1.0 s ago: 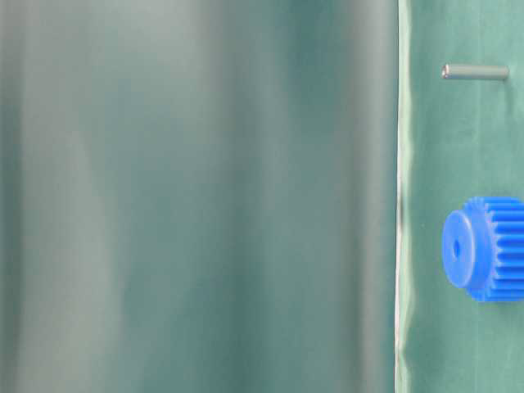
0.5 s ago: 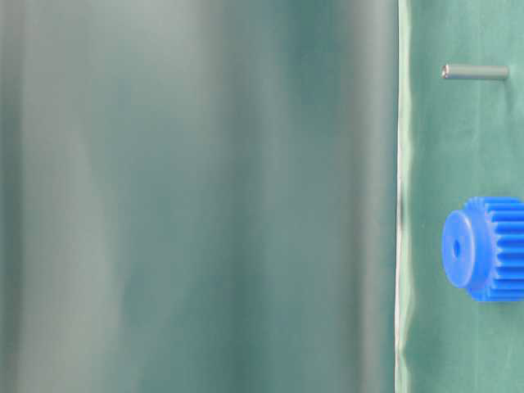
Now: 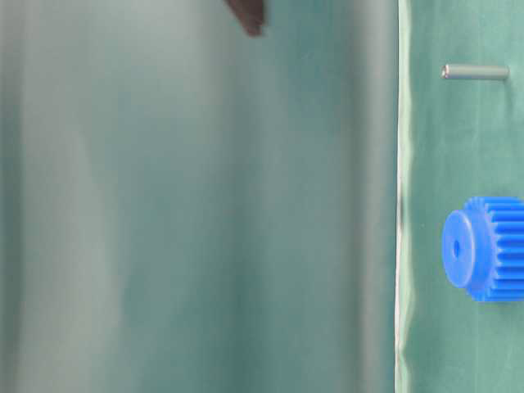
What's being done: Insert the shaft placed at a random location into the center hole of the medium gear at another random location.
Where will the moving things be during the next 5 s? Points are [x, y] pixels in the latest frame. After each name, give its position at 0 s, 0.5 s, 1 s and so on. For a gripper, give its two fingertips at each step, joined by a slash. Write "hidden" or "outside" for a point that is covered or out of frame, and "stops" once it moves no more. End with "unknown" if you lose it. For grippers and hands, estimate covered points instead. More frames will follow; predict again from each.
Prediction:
silver metal shaft: [476, 72] [476, 72] [476, 72] [477, 72] [451, 74] [398, 77] [379, 101] [383, 164] [387, 226] [403, 233] [418, 240]
black robot gripper: [259, 34]/[252, 34] [386, 65]/[366, 65] [463, 79]/[434, 75] [456, 79]/[447, 78] [429, 81]/[421, 79] [375, 83]/[370, 82] [358, 108]/[352, 107] [362, 171]/[357, 170] [367, 233]/[362, 232] [382, 241]/[377, 239] [397, 249]/[392, 246]

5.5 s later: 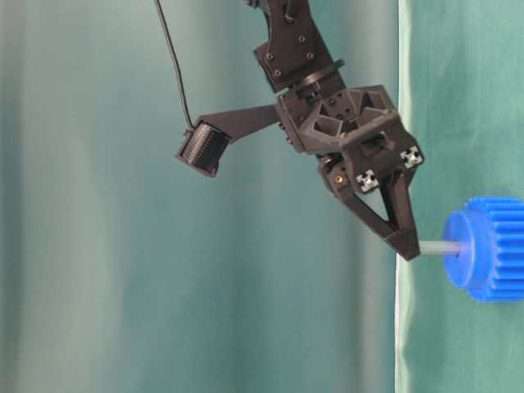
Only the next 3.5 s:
silver metal shaft: [433, 247] [448, 249] [463, 251] [475, 253] stops
black robot gripper: [413, 257]/[407, 254] [427, 260]/[421, 256] [441, 263]/[434, 258] [439, 265]/[432, 260] [377, 263]/[366, 257] [342, 217]/[333, 211] [330, 147]/[319, 143] [328, 114]/[314, 113]

